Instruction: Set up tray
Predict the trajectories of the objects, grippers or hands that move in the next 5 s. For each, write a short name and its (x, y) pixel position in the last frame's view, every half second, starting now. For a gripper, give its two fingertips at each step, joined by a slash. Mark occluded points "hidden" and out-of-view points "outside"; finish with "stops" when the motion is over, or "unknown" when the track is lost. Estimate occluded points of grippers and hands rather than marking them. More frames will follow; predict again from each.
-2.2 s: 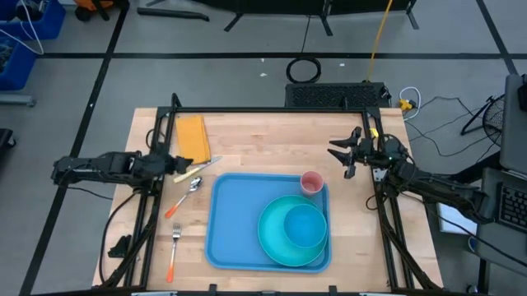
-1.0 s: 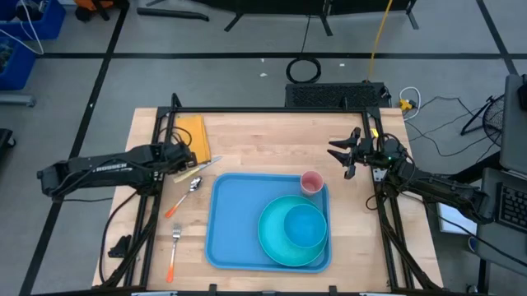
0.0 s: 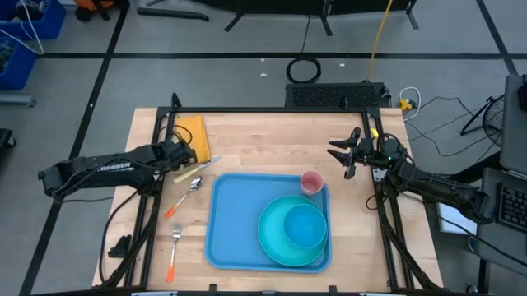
folded yellow napkin: (193, 139) (195, 138) (200, 139) (200, 136) (203, 136) (213, 148) (223, 168) (227, 191) (230, 213) (232, 227) (235, 226)
robot's left gripper: (179, 163)/(188, 160) (186, 160)/(194, 157) (204, 160)/(208, 158) (201, 155)/(203, 154) (202, 153)/(202, 153) (219, 154)/(219, 154) (224, 181)/(224, 181) (223, 205)/(223, 205) (222, 231)/(222, 231) (219, 249)/(219, 249) (223, 244)/(225, 245)

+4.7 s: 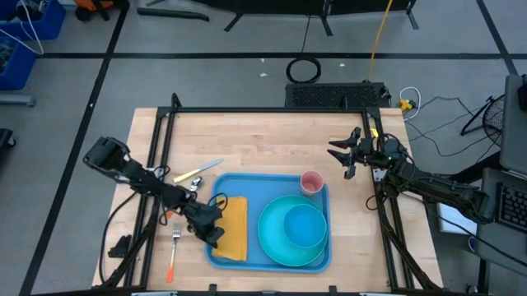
orange-handled fork: (173, 252) (173, 252) (173, 252) (173, 252) (173, 252) (173, 252) (173, 252) (173, 252) (173, 252) (180, 248) (202, 233)
robot's left gripper: (217, 247)/(217, 248) (224, 243)/(226, 244) (225, 227)/(226, 228) (206, 213)/(206, 213) (184, 240)/(184, 240) (175, 252)/(177, 252) (171, 249)/(181, 249) (168, 252)/(176, 252) (170, 251)/(176, 251) (177, 248)/(177, 248) (201, 232)/(201, 232)

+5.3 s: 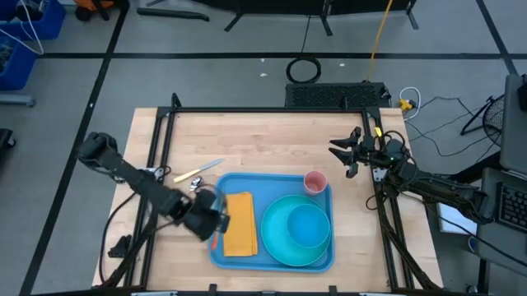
orange-handled fork: (218, 221) (226, 223) (234, 225) (232, 228) (230, 229) stops
robot's left gripper: (220, 219)/(221, 219) (236, 207)/(236, 207) (237, 221)/(237, 221) (233, 224)/(233, 224) (230, 225)/(231, 225) (230, 227)/(231, 227) (232, 223)/(239, 224) (202, 199)/(210, 202) (179, 207)/(186, 211) (177, 204)/(185, 208) (180, 198)/(188, 202)

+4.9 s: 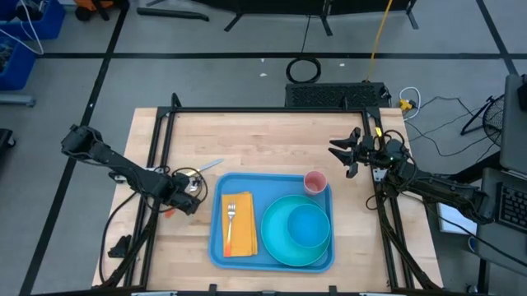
orange-handled spoon: (184, 197) (186, 197) (189, 197) (204, 197) (226, 197) (231, 210) (236, 222) (239, 229) stops
robot's left gripper: (179, 199)/(186, 202) (184, 198)/(191, 202) (186, 199)/(189, 200) (203, 199)/(204, 199) (237, 203)/(237, 203) (250, 224)/(250, 224) (245, 229)/(246, 229) (241, 231)/(242, 231) (241, 230)/(242, 230) (241, 230)/(243, 230) (241, 220)/(246, 220)

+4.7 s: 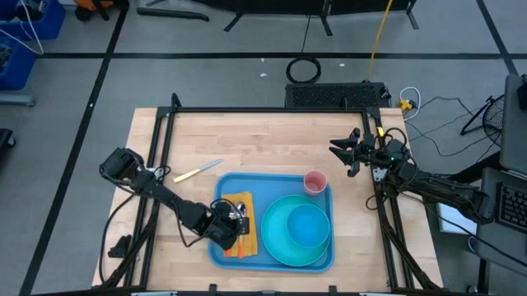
cream-handled knife: (198, 170) (198, 170) (198, 170) (198, 170) (198, 170) (197, 170) (195, 169) (205, 169) (238, 192) (259, 216) (250, 224)
robot's left gripper: (240, 230)/(244, 229) (221, 206)/(227, 207) (182, 178)/(188, 182) (184, 174)/(189, 178) (185, 174)/(189, 178) (184, 174)/(189, 178) (186, 179)/(190, 181) (202, 181)/(204, 182) (238, 203)/(240, 203) (261, 229)/(263, 230) (255, 237)/(257, 236)

